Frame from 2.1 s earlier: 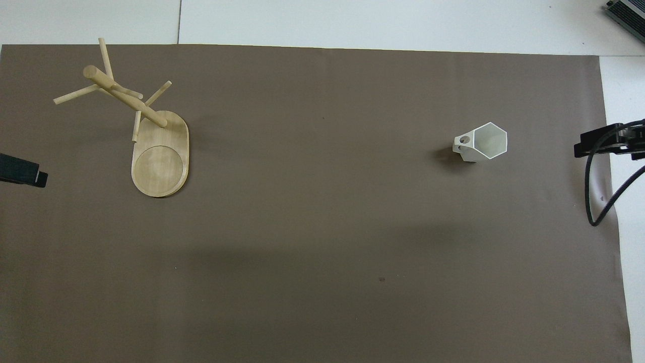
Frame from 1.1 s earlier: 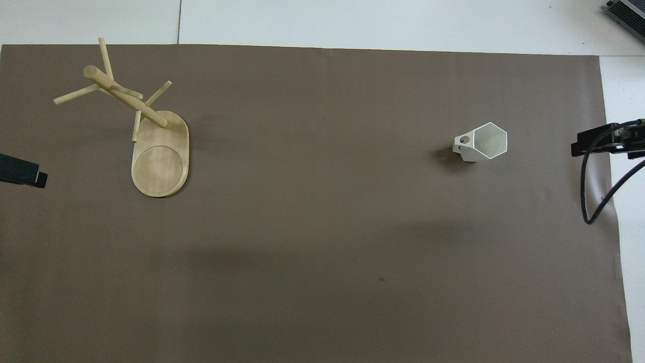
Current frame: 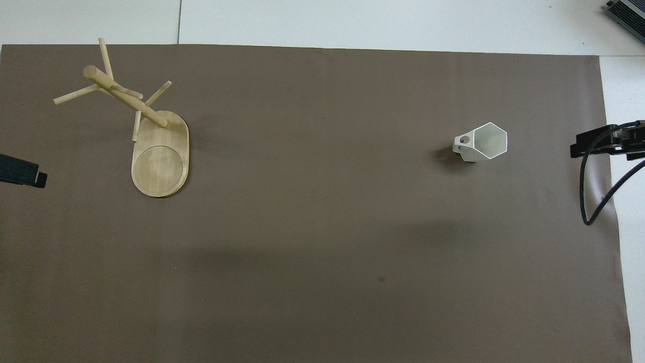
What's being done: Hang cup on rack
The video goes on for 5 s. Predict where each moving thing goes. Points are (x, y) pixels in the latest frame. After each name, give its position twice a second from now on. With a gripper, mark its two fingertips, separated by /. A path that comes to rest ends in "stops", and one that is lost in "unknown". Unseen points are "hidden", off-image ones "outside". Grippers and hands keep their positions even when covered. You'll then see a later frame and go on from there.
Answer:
robot's right gripper: (627, 154)/(575, 152) (627, 154)/(575, 152) (627, 154)/(575, 152) (628, 153)/(575, 150) (624, 141)/(572, 139) (586, 142)/(541, 140) (555, 134)/(515, 132) (539, 131)/(501, 130) (529, 135)/(492, 133) (523, 140)/(488, 137) (515, 141)/(491, 139)

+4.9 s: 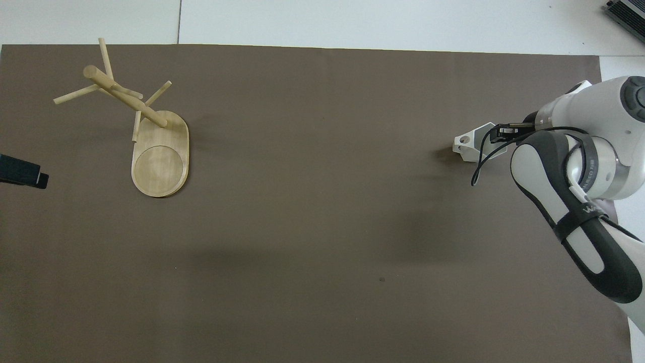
white faceted cup: (482, 142) (482, 142) (482, 142) (481, 142) (473, 137) (412, 124) (335, 127) (294, 140) (250, 141) (235, 140) (228, 144)
robot's left gripper: (39, 180)/outside (41, 180)/outside (42, 180)/outside (42, 181)/outside (43, 184)/outside (47, 181)/outside (96, 168)/(46, 197) (149, 161)/(118, 205) (172, 148)/(163, 201) (176, 122)/(175, 172) (187, 119)/(186, 167)
robot's right gripper: (515, 141)/(491, 139) (502, 140)/(493, 140) (499, 140)/(496, 140) (497, 140)/(496, 140) (475, 125)/(473, 125) (408, 119)/(406, 118) (354, 129)/(352, 128) (301, 140)/(299, 139) (268, 142)/(267, 141) (261, 144)/(259, 143) (250, 147)/(248, 146)

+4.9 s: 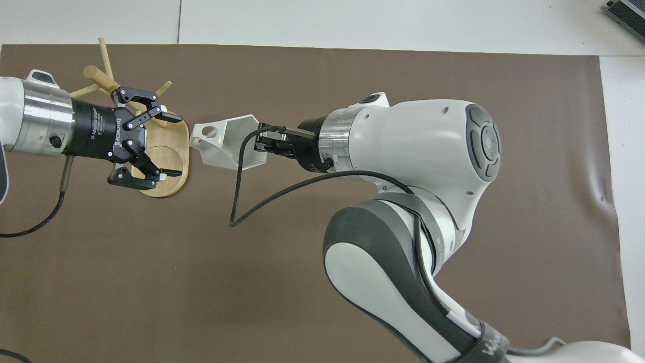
white faceted cup: (230, 143) (219, 148) (217, 149) (216, 149) (215, 150) (214, 152) (214, 152) (209, 147) (204, 138) (194, 124) (174, 107)
robot's left gripper: (186, 115)/(186, 163) (191, 135)/(186, 183) (196, 138)/(190, 186) (198, 138)/(193, 186) (205, 139)/(200, 186) (206, 141)/(202, 182) (206, 143)/(203, 179) (201, 143)/(199, 178) (188, 129)/(195, 159) (167, 125)/(182, 147) (147, 115)/(167, 132)
robot's right gripper: (251, 147)/(249, 146) (247, 151)/(245, 150) (246, 151)/(244, 150) (246, 151)/(244, 151) (245, 152)/(243, 152) (245, 154)/(243, 153) (244, 154)/(243, 154) (256, 156)/(234, 149) (271, 158)/(228, 143) (285, 151)/(242, 134) (373, 131)/(331, 121)

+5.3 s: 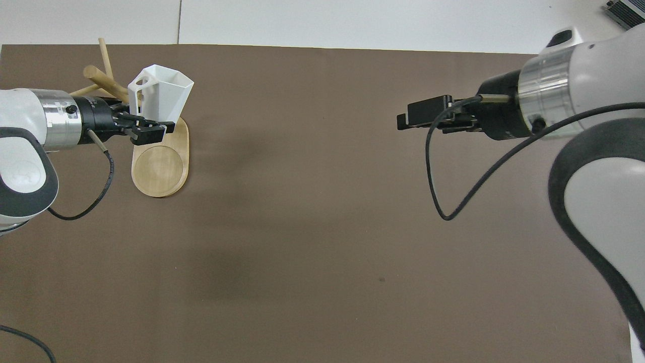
white faceted cup: (161, 97) (158, 90) (155, 90) (147, 94) (141, 97) (141, 97) (143, 99) stops
robot's left gripper: (148, 111)/(170, 125) (147, 107)/(170, 117) (142, 110)/(166, 117) (137, 113)/(162, 117) (136, 117)/(160, 118) (136, 117)/(160, 117) (136, 121)/(160, 121) (123, 132)/(150, 133) (117, 150)/(145, 168) (112, 159)/(129, 198) (111, 171)/(106, 219)
robot's right gripper: (440, 126)/(400, 122) (578, 139)/(532, 143) (641, 147)/(589, 148) outside/(600, 148) outside/(592, 148) stops

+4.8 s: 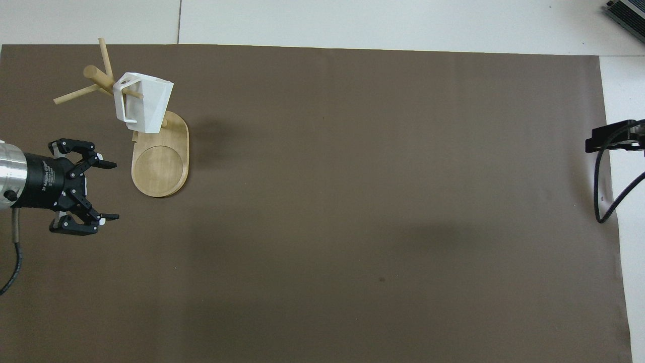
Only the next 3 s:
robot's left gripper: (110, 167)/(113, 214) (105, 178)/(81, 223) (94, 190)/(48, 215) (73, 196)/(20, 195) (65, 178)/(9, 173) (77, 182)/(22, 175) (75, 184)/(20, 178)

